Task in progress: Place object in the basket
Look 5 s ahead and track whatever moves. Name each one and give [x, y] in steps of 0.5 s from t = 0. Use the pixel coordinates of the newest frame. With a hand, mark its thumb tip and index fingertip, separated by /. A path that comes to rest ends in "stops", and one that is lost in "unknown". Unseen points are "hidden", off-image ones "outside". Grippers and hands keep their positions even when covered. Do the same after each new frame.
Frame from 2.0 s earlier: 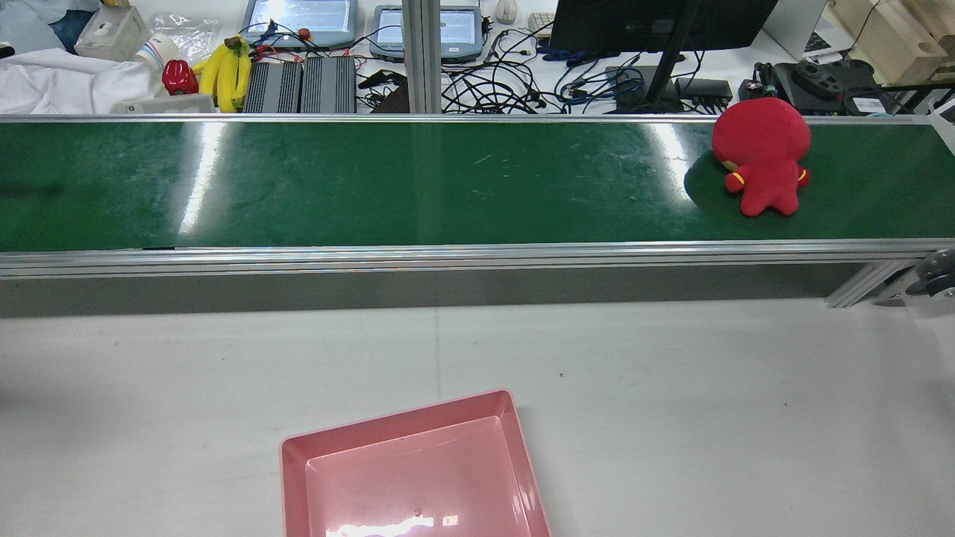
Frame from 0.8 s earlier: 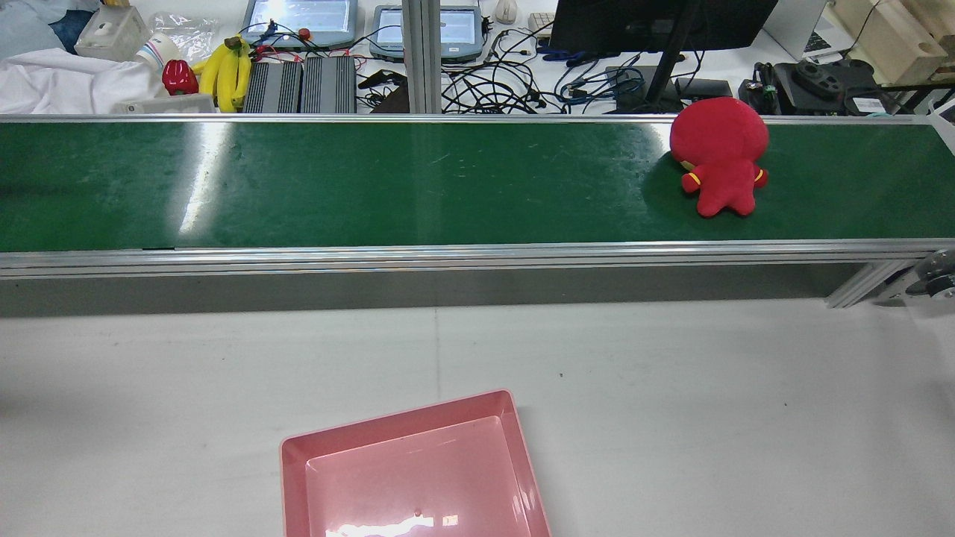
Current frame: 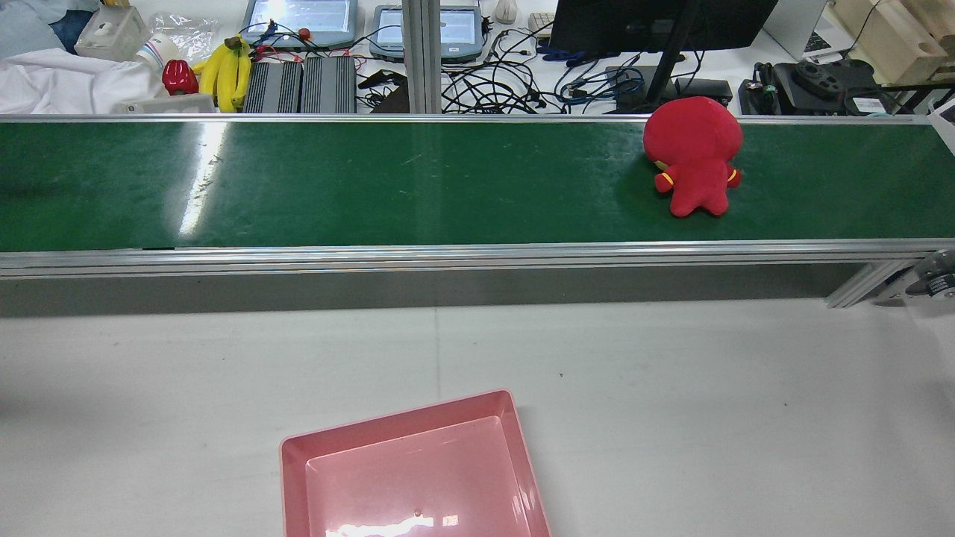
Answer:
red plush doll: [694, 152] [676, 152] [658, 152] [640, 152] [623, 152] [606, 152] [589, 152] [571, 152] [554, 152] [537, 152] [520, 152]

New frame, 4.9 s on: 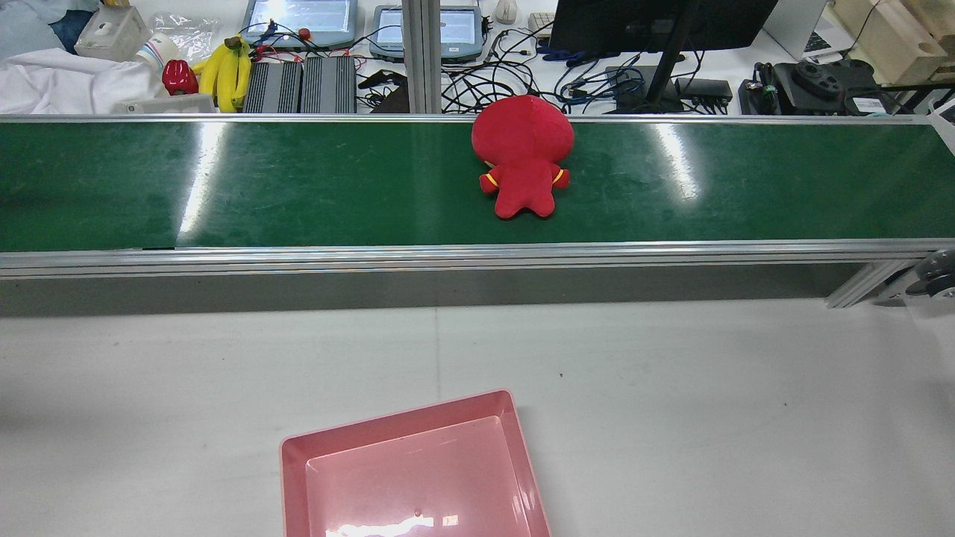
red plush doll: [524, 152] [505, 152] [487, 152] [469, 152] [450, 152] [432, 152] [414, 152] [396, 152] [378, 152] [360, 152] [341, 152]
five-fingered robot hand: outside outside [0, 89]/[26, 24] [9, 105]/[46, 39] [32, 115]/[66, 50] [47, 119]/[78, 57] [47, 120]/[78, 57] [44, 124]/[78, 59] [41, 129]/[77, 61] stops

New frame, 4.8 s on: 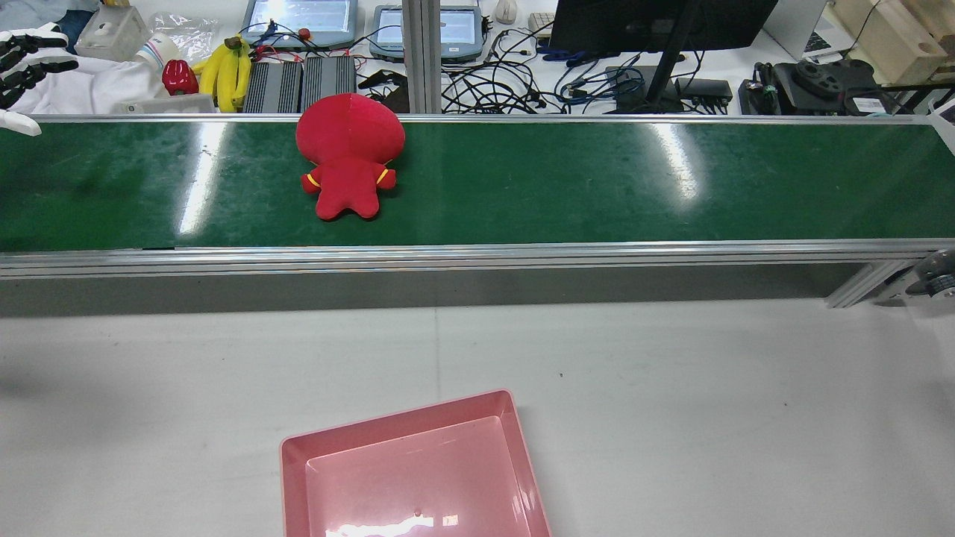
red plush doll: [349, 152] [330, 152] [311, 152] [293, 152] [274, 152] [254, 152] [235, 152] [215, 152] [196, 152] [182, 153] [176, 157]
five-fingered robot hand: [39, 131]/[76, 64] [42, 132]/[77, 66] [45, 132]/[77, 67] [50, 132]/[79, 67] [59, 131]/[83, 60] [78, 140]/[97, 64] [121, 160]/[142, 84] [152, 170]/[175, 91] [166, 166]/[193, 82] [174, 172]/[198, 88] [185, 176]/[203, 102]

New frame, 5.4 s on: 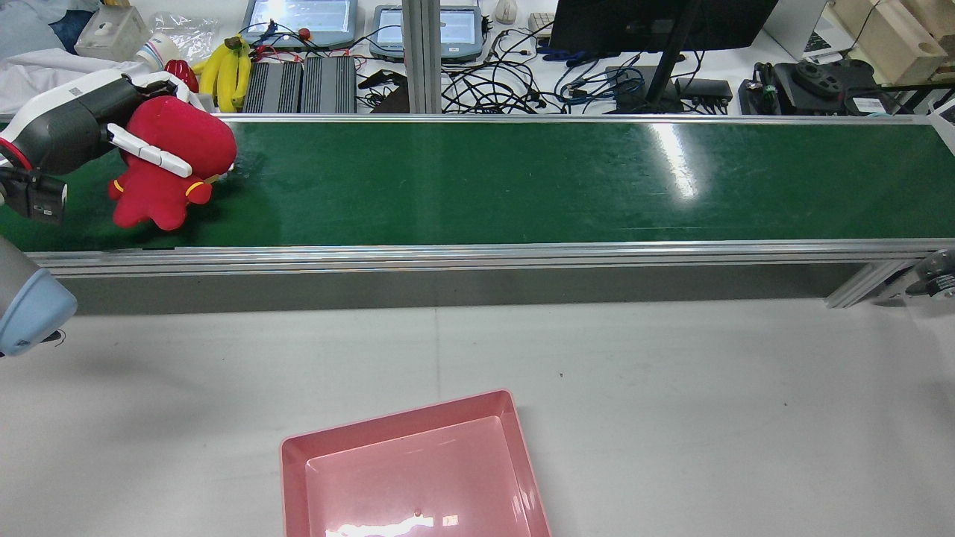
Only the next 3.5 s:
red plush doll: [175, 160] [246, 280] [318, 400] [368, 477] [377, 501] [366, 510] [362, 519] [360, 524]
five-fingered robot hand: [189, 172]/[206, 110] [259, 300]/[285, 222] [329, 429]/[364, 335] [374, 510]/[412, 407] [370, 517]/[442, 369] [335, 526]/[440, 370] [311, 486]/[423, 331] [298, 464]/[413, 309]

